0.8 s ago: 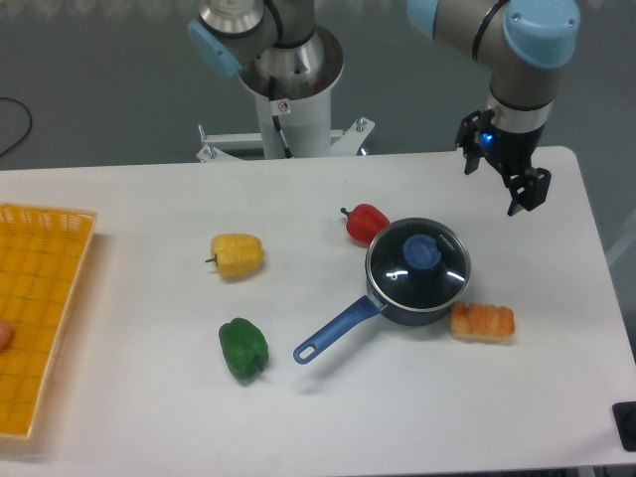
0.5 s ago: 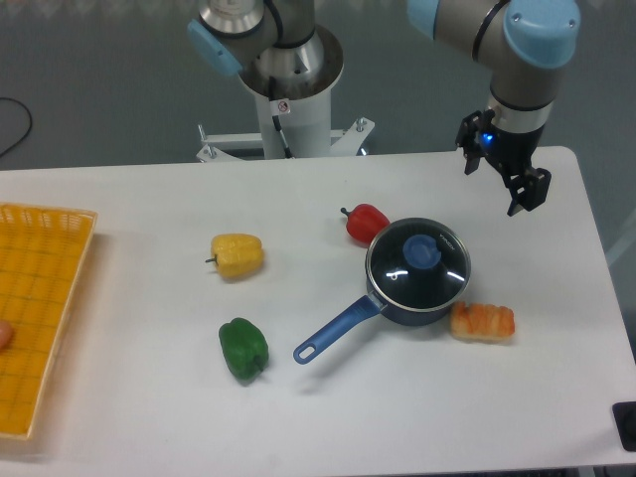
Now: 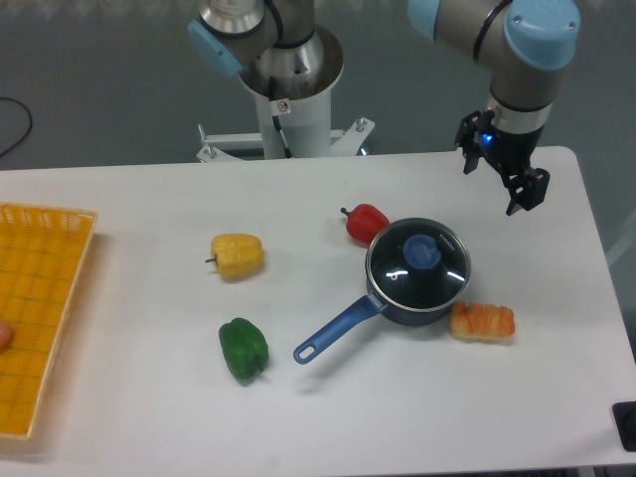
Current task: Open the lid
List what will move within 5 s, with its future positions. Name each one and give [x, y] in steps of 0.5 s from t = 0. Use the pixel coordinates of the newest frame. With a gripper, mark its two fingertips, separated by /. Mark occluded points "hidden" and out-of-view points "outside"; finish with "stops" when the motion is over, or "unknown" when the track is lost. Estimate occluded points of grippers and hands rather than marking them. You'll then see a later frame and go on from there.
gripper: [510, 211]/[470, 173] [508, 208]/[468, 171] [506, 210]/[461, 176] [482, 232]/[431, 203] [486, 238]/[430, 224] [480, 248]/[426, 253] [461, 256]/[407, 261] [453, 260]/[399, 264] [452, 256]/[399, 260] [444, 255]/[399, 256] [439, 253]/[401, 251]

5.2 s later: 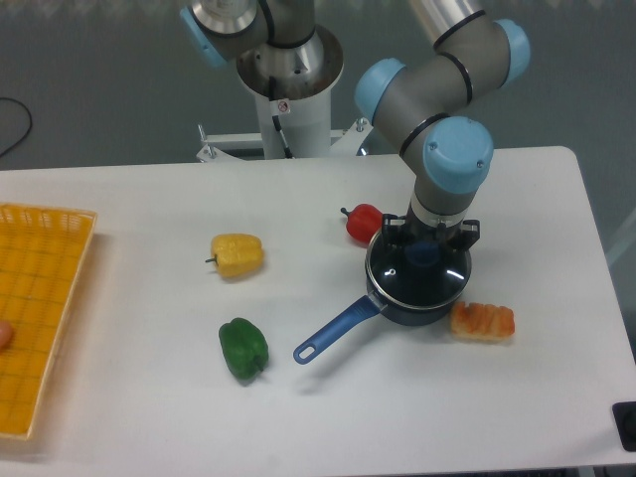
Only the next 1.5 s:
gripper: [440, 252]/[402, 249] [438, 252]/[401, 245] [445, 250]/[408, 238] [448, 248]/[412, 234]

